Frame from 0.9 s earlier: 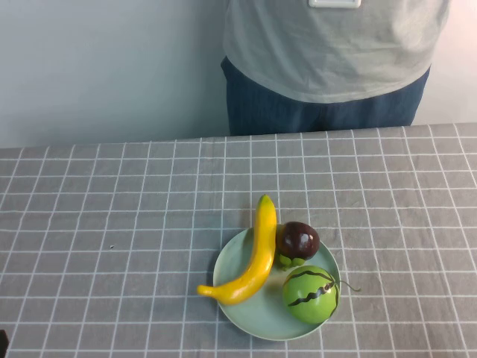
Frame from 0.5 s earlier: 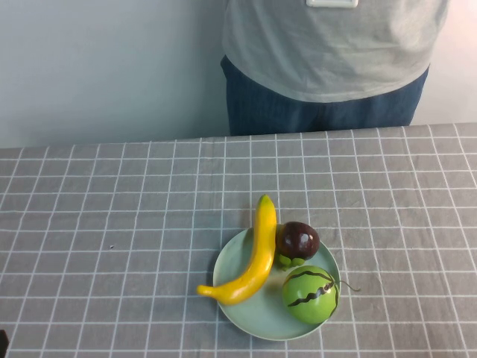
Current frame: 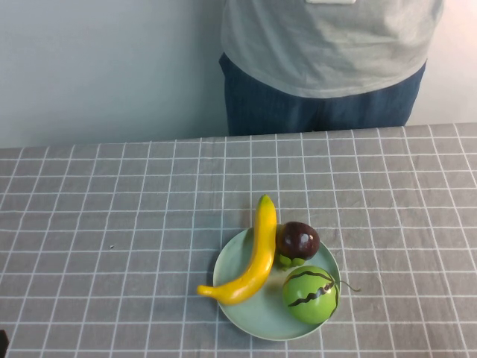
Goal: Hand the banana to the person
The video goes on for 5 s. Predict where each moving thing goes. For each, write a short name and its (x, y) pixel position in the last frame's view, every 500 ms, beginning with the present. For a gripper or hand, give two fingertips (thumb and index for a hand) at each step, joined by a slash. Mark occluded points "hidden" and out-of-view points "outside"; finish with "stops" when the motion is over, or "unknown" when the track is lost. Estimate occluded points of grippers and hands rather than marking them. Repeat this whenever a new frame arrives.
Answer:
yellow banana: (253, 264) (253, 264) (253, 264) (253, 264) (253, 264) (253, 264) (253, 264) (254, 258) (260, 205) (266, 62) (246, 57)
robot's left gripper: outside outside outside outside (108, 331)/(108, 331) (229, 322)/(231, 323) (238, 296)/(256, 327) (242, 309)/(254, 331) (255, 256)/(268, 273) (276, 109)/(296, 125) (257, 109)/(276, 122)

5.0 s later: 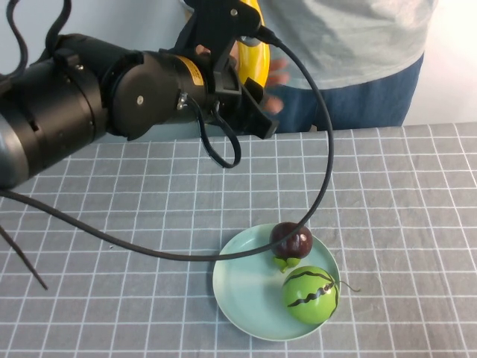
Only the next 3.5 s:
yellow banana: (246, 57) (245, 58) (263, 61) (275, 41) (294, 19) hidden (290, 2) (289, 5)
person's hand: (203, 51)/(279, 107) (234, 58)/(266, 100) (264, 57)/(276, 107) (279, 59)/(267, 94) (310, 32)/(291, 73) outside (301, 18)/(292, 43) (292, 18)/(285, 51)
robot's left gripper: (257, 109)/(276, 122) (252, 119)/(271, 131) (242, 132)/(269, 150) (190, 119)/(214, 133) (99, 268)/(99, 268) (96, 285)/(96, 286) (8, 286)/(8, 286) (7, 344)/(7, 344)

